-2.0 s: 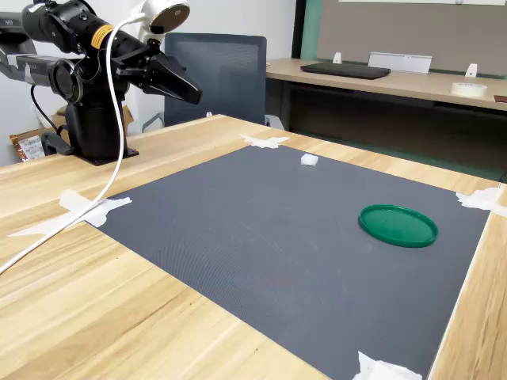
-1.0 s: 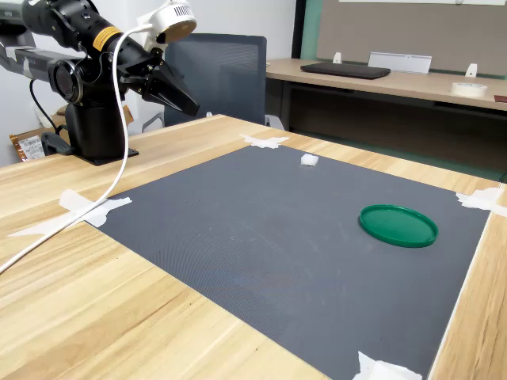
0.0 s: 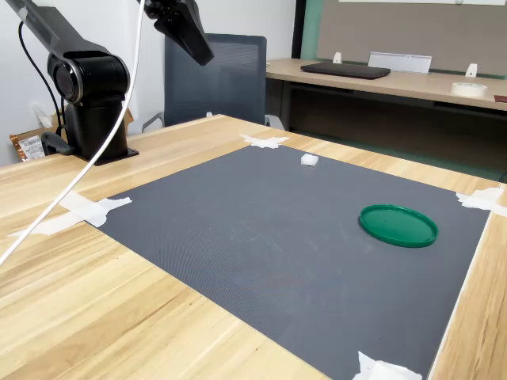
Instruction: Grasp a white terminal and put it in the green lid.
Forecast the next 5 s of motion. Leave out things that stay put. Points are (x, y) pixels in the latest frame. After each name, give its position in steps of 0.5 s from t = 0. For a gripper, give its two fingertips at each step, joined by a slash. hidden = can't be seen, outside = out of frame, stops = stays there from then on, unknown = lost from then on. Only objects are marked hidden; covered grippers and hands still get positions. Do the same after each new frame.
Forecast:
gripper: (209, 62)/(209, 62) (229, 46)/(229, 46) (246, 47)/(246, 47) (250, 60)/(267, 59) (267, 32)/(292, 34) (285, 50)/(313, 50) (296, 93)/(326, 98) (305, 113)/(337, 118) (300, 131)/(330, 139) (295, 147)/(325, 157) (298, 154)/(320, 163)

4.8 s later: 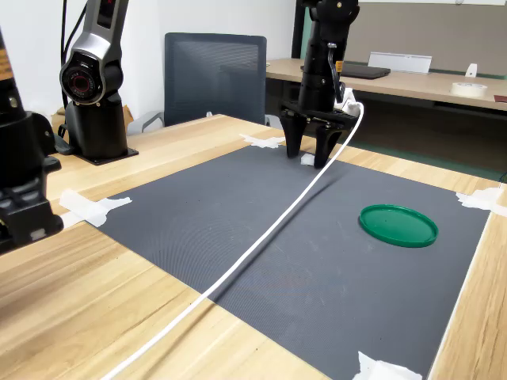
white terminal block: (309, 160) (309, 159) (321, 133) (320, 117) (362, 121) (405, 134) (403, 167) (402, 200) (401, 221) stops
gripper: (293, 153)/(322, 164) (303, 157)/(316, 162) (315, 134)/(328, 138) (316, 112)/(328, 115) (357, 110)/(369, 112) (387, 143)/(398, 151) (381, 191)/(391, 202) (392, 201)/(403, 213) (388, 201)/(406, 220) (463, 78)/(482, 77) outside

